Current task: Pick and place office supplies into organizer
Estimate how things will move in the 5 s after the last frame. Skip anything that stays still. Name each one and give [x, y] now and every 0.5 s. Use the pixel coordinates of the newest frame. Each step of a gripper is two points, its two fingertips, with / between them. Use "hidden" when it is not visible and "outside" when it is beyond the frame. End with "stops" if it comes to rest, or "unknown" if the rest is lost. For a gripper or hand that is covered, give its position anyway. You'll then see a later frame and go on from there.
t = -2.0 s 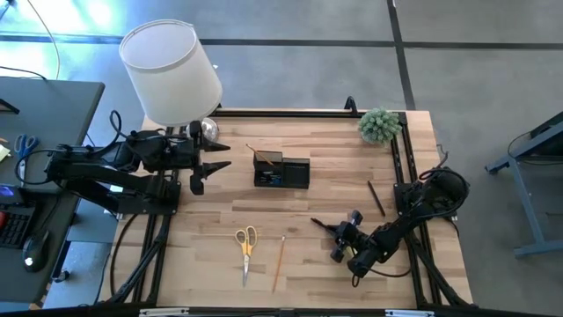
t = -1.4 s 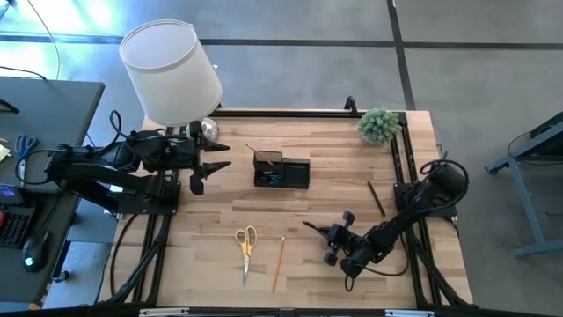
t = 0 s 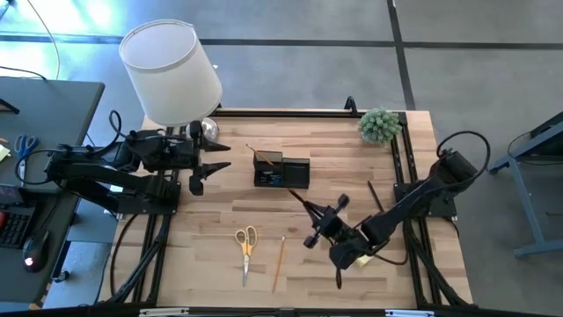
black pen: [303, 201] [293, 195] [281, 178] [267, 154] [259, 150] [259, 150] [261, 149] [260, 151] [259, 152] [259, 152] [263, 158]
robot's left gripper: [231, 149]/[231, 162] [231, 149]/[231, 162] [231, 149]/[231, 162] [231, 152]/[231, 166] [232, 157]/[231, 170] [233, 159]/[233, 171] [234, 158]/[234, 171] [234, 158]/[234, 171] [234, 154]/[234, 167] [236, 161]/[235, 175] [244, 156]/[244, 169]
robot's right gripper: [304, 203]/[305, 202] [290, 193]/[291, 191] [272, 172]/[273, 170] [267, 153]/[267, 151] [259, 152]/[260, 150] [260, 151]/[261, 149] [261, 151]/[262, 149] [260, 154]/[261, 152] [259, 154]/[260, 153] [261, 149]/[262, 147] [264, 163]/[265, 161]

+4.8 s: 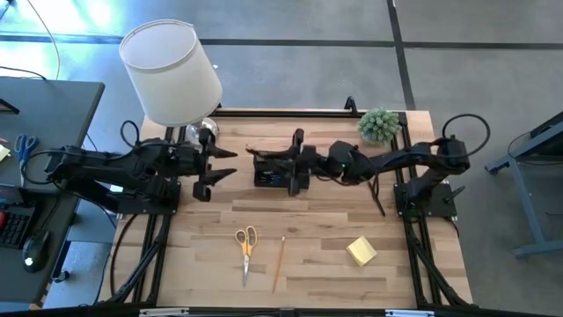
robot's left gripper: [238, 156]/[237, 170] [258, 158]/[258, 171] [260, 157]/[259, 169] [263, 161]/[263, 162] [266, 161]/[266, 161] [264, 155]/[264, 155] [261, 143]/[261, 144] [270, 147]/[270, 147] [268, 144]/[270, 150] [261, 143]/[262, 153] [259, 150]/[259, 161]
robot's right gripper: [264, 158]/[265, 157] [264, 164]/[264, 162] [263, 168]/[263, 166] [263, 170]/[263, 167] [265, 176]/[266, 173] [285, 200]/[286, 195] [295, 222]/[296, 217] [302, 225]/[303, 220] [303, 225]/[304, 220] [332, 204]/[335, 200] [361, 194]/[365, 193]

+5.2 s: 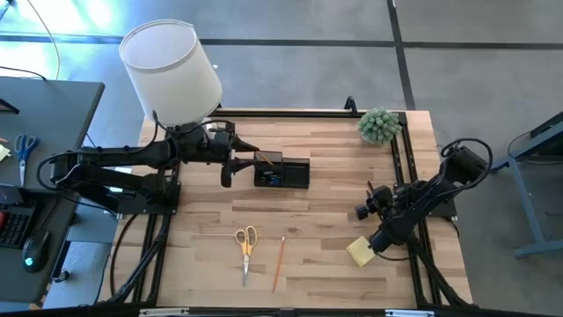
black pen: [376, 198] [376, 198] [375, 199] [374, 201] [373, 201] [368, 200] [349, 197] [342, 196] [340, 193] [318, 195] [295, 193]
robot's left gripper: [259, 150]/[259, 161] [259, 152]/[259, 162] [259, 152]/[259, 162] [259, 152]/[259, 162] [259, 152]/[259, 163] [259, 152]/[259, 162] [259, 151]/[259, 161] [278, 174]/[274, 185] [291, 176]/[289, 187] [291, 179]/[288, 190] [289, 182]/[285, 193]
robot's right gripper: [367, 190]/[371, 189] [372, 196]/[376, 195] [367, 202]/[371, 201] [371, 200]/[375, 198] [372, 202]/[376, 201] [369, 203]/[370, 203] [350, 200]/[350, 200] [342, 199]/[342, 198] [340, 195]/[341, 194] [316, 194]/[317, 193] [299, 196]/[300, 195]

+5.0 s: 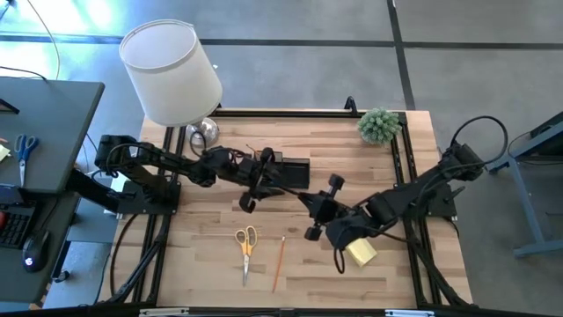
black pen: [295, 193] [290, 188] [289, 187] [289, 186] [286, 182] [284, 175] [273, 163] [264, 155] stops
robot's left gripper: [289, 182]/[285, 193] [290, 179]/[287, 190] [290, 180]/[287, 188] [288, 185]/[286, 188] [288, 185]/[287, 186] [291, 182]/[291, 182] [276, 155]/[276, 156] [259, 149]/[259, 150] [264, 154]/[265, 155] [264, 151]/[265, 157] [265, 152]/[267, 161]
robot's right gripper: [299, 196]/[300, 195] [296, 192]/[297, 190] [297, 190]/[298, 188] [296, 191]/[297, 189] [297, 189]/[297, 188] [298, 191]/[301, 186] [309, 199]/[311, 194] [313, 207]/[316, 203] stops

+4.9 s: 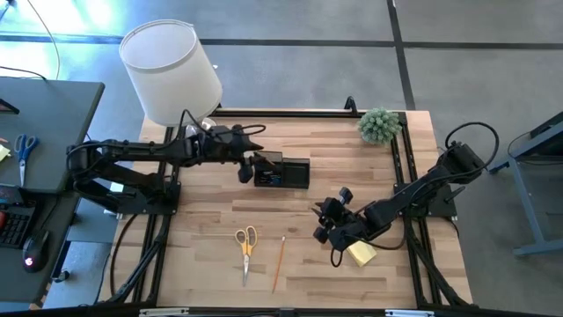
robot's left gripper: [264, 149]/[266, 158] [260, 169]/[261, 177] [255, 188]/[257, 196] [251, 219]/[254, 226] [244, 232]/[247, 239] [240, 237]/[243, 245] stops
robot's right gripper: [312, 208]/[315, 204] [303, 218]/[305, 213] [303, 228]/[303, 222] [301, 245]/[299, 241] [291, 246]/[287, 242] [282, 254]/[278, 250] [283, 251]/[279, 248] [283, 253]/[279, 250] [286, 253]/[283, 250] [288, 256]/[287, 255] [289, 259]/[287, 256]

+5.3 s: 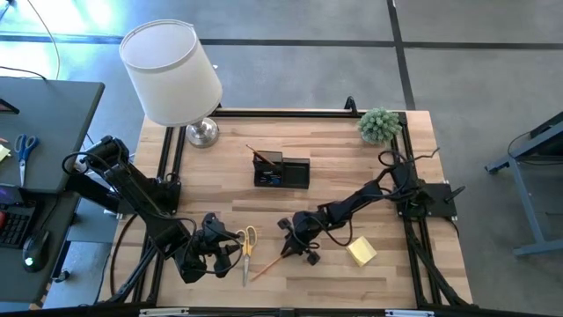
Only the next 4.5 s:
orange pencil: [273, 263] [277, 252] [282, 240] [285, 220] [286, 187] [286, 154] [288, 151] [281, 155] [273, 156] [263, 158]
robot's left gripper: [240, 238]/[243, 246] [240, 238]/[243, 246] [240, 238]/[242, 246] [236, 216]/[238, 225] [239, 188]/[242, 196] stops
robot's right gripper: [288, 259]/[287, 257] [286, 259]/[286, 259] [288, 248]/[288, 247] [301, 213]/[301, 212] [303, 167]/[303, 167] [306, 148]/[306, 147] [297, 148]/[296, 148] [293, 151]/[293, 151] [286, 155]/[284, 154] [285, 158]/[280, 154]

